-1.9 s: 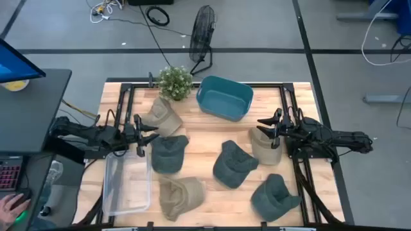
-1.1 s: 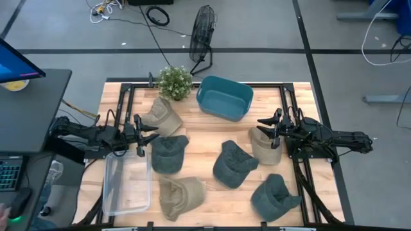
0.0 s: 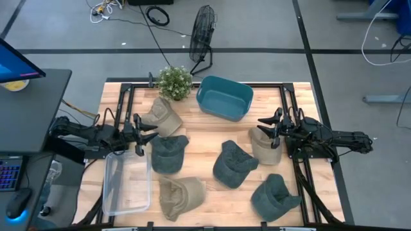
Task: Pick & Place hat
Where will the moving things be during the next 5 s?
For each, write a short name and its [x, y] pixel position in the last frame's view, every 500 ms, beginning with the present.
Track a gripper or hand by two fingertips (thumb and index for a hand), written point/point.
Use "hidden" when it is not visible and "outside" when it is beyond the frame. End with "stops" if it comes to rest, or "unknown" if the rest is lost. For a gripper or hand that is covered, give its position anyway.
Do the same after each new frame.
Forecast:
tan baseball cap: [162, 117] [162, 117] [162, 117] [162, 117] [162, 117] [162, 117] [164, 118] [180, 125] [192, 126] stops
robot's left gripper: [158, 127]/[159, 133] [158, 124]/[159, 130] [160, 120]/[162, 125] [156, 107]/[160, 110] [158, 111]/[162, 114] [163, 115]/[168, 118] [168, 117]/[168, 117] [181, 126]/[181, 126] [192, 128]/[192, 128] stops
robot's right gripper: [257, 126]/[258, 120] [259, 124]/[260, 118] [255, 122]/[256, 116] [238, 125]/[239, 119] [232, 128]/[233, 122] [232, 129]/[233, 123] [232, 129]/[233, 123] [228, 125]/[229, 118] [214, 130]/[214, 124] [200, 133]/[197, 121] [199, 130]/[198, 122]

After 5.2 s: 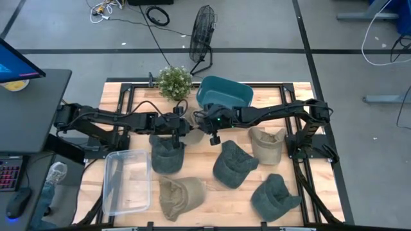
tan baseball cap: [194, 126] [193, 124] [205, 104] [227, 86] [226, 90] [227, 94] [228, 97] stops
tan baseball cap: [266, 145] [266, 145] [266, 145] [266, 145] [266, 145] [266, 145] [266, 145] [266, 145] [265, 144] [262, 141] [258, 138]
robot's left gripper: [193, 128]/[193, 129] [193, 123]/[193, 129] [191, 118]/[192, 126] stops
robot's right gripper: [198, 127]/[198, 124] [198, 126]/[198, 126] [209, 112]/[209, 112] [235, 88]/[235, 88] [225, 94]/[225, 94] [226, 100]/[227, 99] [226, 103]/[229, 99] [248, 130]/[250, 124] [262, 143]/[265, 136] [266, 145]/[268, 141] [255, 139]/[256, 139]

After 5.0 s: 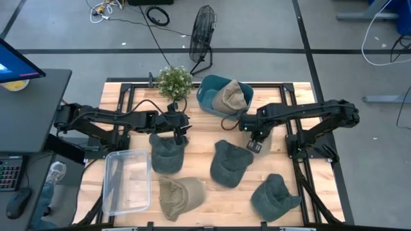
tan baseball cap: [258, 138] [239, 112] [230, 92] [232, 91] [226, 92] [226, 94] [229, 94] stops
dark green baseball cap: [230, 163] [216, 165] stops
robot's left gripper: [190, 119]/[191, 126] [190, 119]/[191, 126] [190, 119]/[192, 126] [190, 119]/[192, 126] [190, 119]/[192, 126] [190, 116]/[192, 123] [191, 120]/[193, 127] [189, 144]/[189, 152] [177, 171]/[175, 179] [181, 181]/[178, 190] [180, 181]/[178, 188]
robot's right gripper: [255, 139]/[256, 139] [238, 109]/[238, 109] [230, 91]/[230, 91] [233, 93]/[234, 93] [225, 88]/[229, 85] [215, 96]/[215, 96] [225, 105]/[225, 105] [224, 99]/[224, 99] [216, 123]/[217, 121] [215, 135]/[215, 127] [214, 135]/[215, 128]

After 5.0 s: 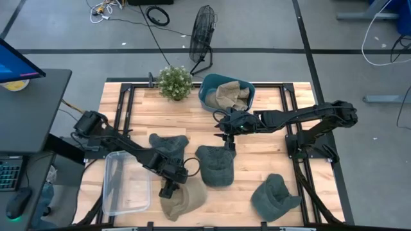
tan baseball cap: [182, 197] [196, 177] [203, 147] [201, 131] [199, 129] [205, 120] [205, 119] [202, 120] [205, 121] [217, 107] [224, 96]
robot's left gripper: [180, 181]/[178, 188] [187, 169]/[187, 170] [191, 137]/[191, 137] [190, 125]/[190, 126] [188, 118]/[188, 119] [193, 118]/[194, 118] [198, 126]/[199, 126] [199, 130]/[199, 130] [197, 121]/[199, 124] [199, 114]/[203, 120] [199, 114]/[202, 120]
robot's right gripper: [214, 135]/[215, 128] [215, 135]/[215, 128] [212, 126]/[213, 118] [219, 109]/[221, 103] [209, 134]/[210, 126] [208, 131]/[210, 123] [210, 118]/[213, 107] [209, 114]/[211, 106] [212, 113]/[212, 113] [225, 98]/[225, 98] [231, 85]/[231, 85]

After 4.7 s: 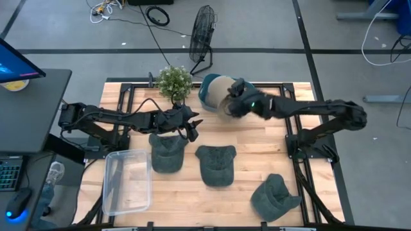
dark green baseball cap: [168, 153] [168, 153] [168, 153] [168, 153] [168, 153] [168, 153] [168, 153] [170, 152] [177, 148] [164, 156] [147, 168]
hand on the right: outside [258, 230]/[254, 227] [260, 230]/[255, 223] [261, 229]/[255, 220] [262, 229]/[256, 218] outside outside outside outside outside outside
robot's left gripper: [199, 114]/[202, 120] [199, 114]/[202, 120] [199, 114]/[202, 119] [199, 114]/[202, 119] [197, 114]/[200, 120] [182, 132]/[184, 138] [174, 146]/[178, 150] [175, 151]/[177, 155] [184, 151]/[184, 151] [167, 159]/[167, 159] [144, 172]/[144, 172]
robot's right gripper: [229, 91]/[229, 91] [225, 86]/[225, 86] [221, 92]/[221, 91] [222, 90]/[221, 87] [229, 88]/[228, 83] [227, 114]/[227, 109] [221, 142]/[220, 136] [218, 151]/[216, 145] stops

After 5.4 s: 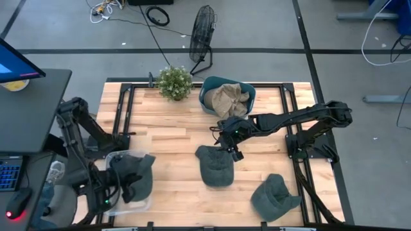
dark green baseball cap: [134, 176] [127, 181] stops
robot's left gripper: [141, 177]/[141, 177] [133, 182]/[133, 182] [134, 183]/[135, 185] [130, 177]/[135, 183] [154, 152]/[158, 159] [177, 122]/[181, 131] [194, 124]/[194, 133] [202, 147]/[202, 155] [206, 150]/[205, 158] [206, 152]/[206, 160] [210, 159]/[210, 167]
robot's right gripper: [217, 151]/[215, 145] [216, 150]/[214, 145] [216, 150]/[214, 145] [215, 150]/[213, 145] [215, 157]/[212, 150] [222, 165]/[218, 155] [233, 173]/[230, 164] [224, 172]/[221, 163] [222, 171]/[220, 162] [220, 165]/[219, 164] [214, 164]/[214, 164]

